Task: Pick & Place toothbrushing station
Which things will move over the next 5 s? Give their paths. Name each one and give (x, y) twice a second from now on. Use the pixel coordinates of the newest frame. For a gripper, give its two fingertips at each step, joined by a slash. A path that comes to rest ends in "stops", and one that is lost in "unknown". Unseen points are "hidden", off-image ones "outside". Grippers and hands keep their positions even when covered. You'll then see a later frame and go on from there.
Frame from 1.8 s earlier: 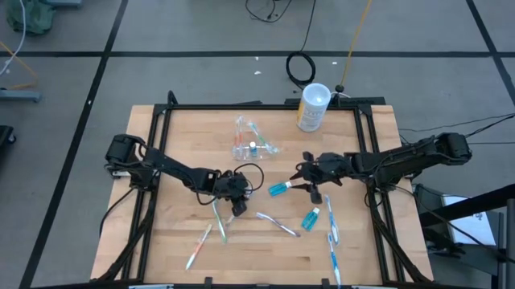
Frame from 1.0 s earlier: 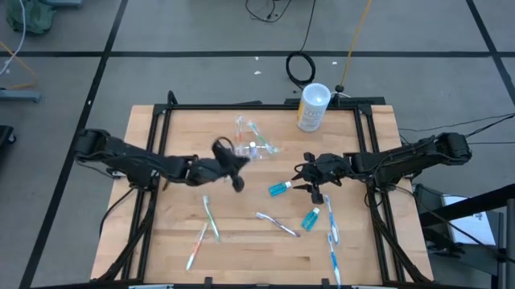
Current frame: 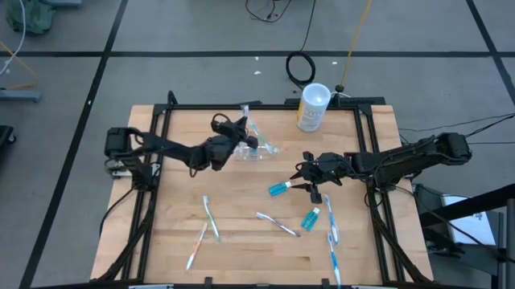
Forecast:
blue and white toothbrush: (332, 219) (332, 219) (332, 219) (332, 219) (332, 219) (332, 219) (332, 219) (332, 219) (331, 219) (317, 203) (304, 183)
robot's left gripper: (246, 117)/(246, 117) (244, 127)/(245, 127) (240, 130)/(241, 130) (240, 130)/(243, 132) (234, 132)/(244, 137) stops
robot's right gripper: (291, 186)/(290, 178) (291, 186)/(290, 178) (291, 186)/(290, 178) (291, 186)/(290, 179) (290, 179)/(291, 173) (300, 204)/(300, 198) (334, 212)/(337, 208) (332, 207)/(336, 202) (327, 210)/(330, 206) (321, 206)/(321, 206) (299, 168)/(299, 168)

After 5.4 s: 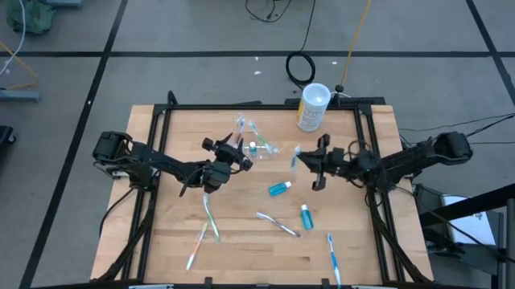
blue and white toothbrush: (295, 159) (283, 149) (271, 140) stops
robot's left gripper: (233, 133)/(243, 138) (233, 130)/(243, 135) (233, 130)/(243, 135) (232, 128)/(242, 133) (235, 129)/(244, 134) (235, 129)/(244, 134) (235, 130)/(244, 135) (239, 135)/(248, 142) (248, 149)/(257, 158) stops
robot's right gripper: (297, 153)/(297, 153) (271, 144)/(271, 144) (268, 122)/(268, 122) (266, 130)/(266, 130) (271, 128)/(271, 128) (270, 132)/(271, 130) (269, 135)/(272, 129) (276, 167)/(277, 162) (288, 187)/(288, 182) stops

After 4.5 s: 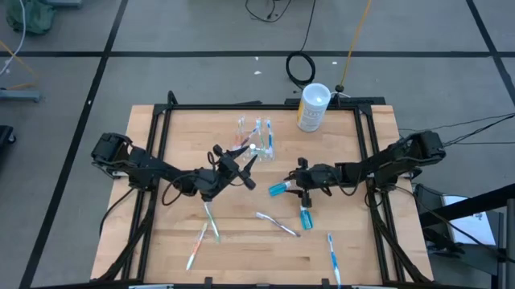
small blue mouthwash bottle: (279, 189) (279, 190) (278, 191) (276, 191) (274, 191) (272, 190) (271, 190) (272, 190) (274, 184) (279, 179) (285, 176)
robot's left gripper: (250, 147)/(258, 155) (251, 147)/(259, 155) (251, 146)/(259, 154) (254, 148)/(261, 157) (277, 183)/(277, 194) (267, 187)/(269, 196) (269, 187)/(271, 196) (269, 192)/(270, 195) (269, 186)/(271, 190) (266, 173)/(267, 177) (280, 173)/(281, 178)
robot's right gripper: (284, 191)/(283, 181) (285, 190)/(285, 179) (287, 194)/(286, 187) (285, 190)/(284, 185) (282, 189)/(281, 186) (280, 186)/(279, 184) (278, 186)/(278, 184) (279, 187)/(278, 184) (282, 180)/(282, 175) (292, 170)/(296, 165) (291, 180)/(291, 173)

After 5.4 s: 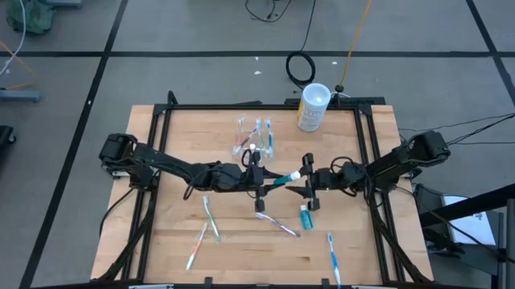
small blue mouthwash bottle: (286, 178) (287, 178) (287, 183) (287, 180) (286, 182) (284, 184) (280, 188) (277, 188) stops
robot's left gripper: (285, 177)/(285, 182) (285, 178)/(285, 183) (284, 182)/(285, 187) (285, 179)/(286, 184) (285, 179)/(285, 185) (283, 177)/(284, 188) (271, 175)/(272, 188) stops
robot's right gripper: (286, 187)/(285, 177) (289, 186)/(287, 176) (289, 186)/(288, 176) (288, 185)/(288, 177) (286, 186)/(285, 180) (284, 188)/(283, 182) (279, 192)/(279, 186) (272, 190)/(272, 185) stops

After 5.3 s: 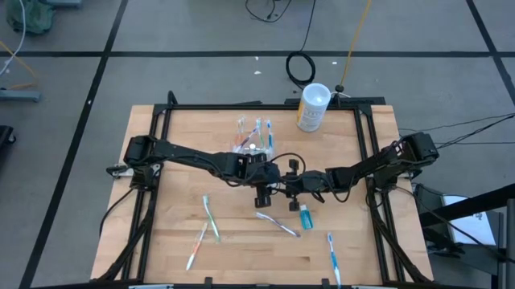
small blue mouthwash bottle: (274, 187) (272, 184) (263, 172) hidden hidden (254, 140) (254, 140) hidden hidden hidden hidden
robot's left gripper: (273, 178)/(274, 187) (273, 180)/(274, 185) (253, 161)/(255, 166) (247, 143)/(249, 147) (245, 139)/(248, 143) (244, 142)/(248, 149) (251, 139)/(255, 148) (248, 150)/(250, 157) (242, 142)/(243, 144) (250, 142)/(250, 142) (239, 153)/(239, 153)

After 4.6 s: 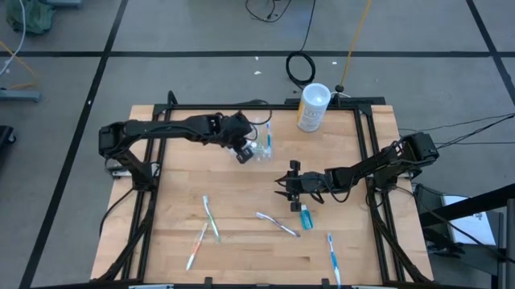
robot's left gripper: (246, 142)/(246, 142) (243, 155)/(243, 155) (258, 141)/(258, 141) (259, 124)/(259, 124) (257, 128)/(257, 129) (250, 121)/(254, 127) (254, 121)/(258, 126) (255, 122)/(256, 124) (251, 121)/(252, 122) (230, 127)/(230, 127) (232, 126)/(233, 127)

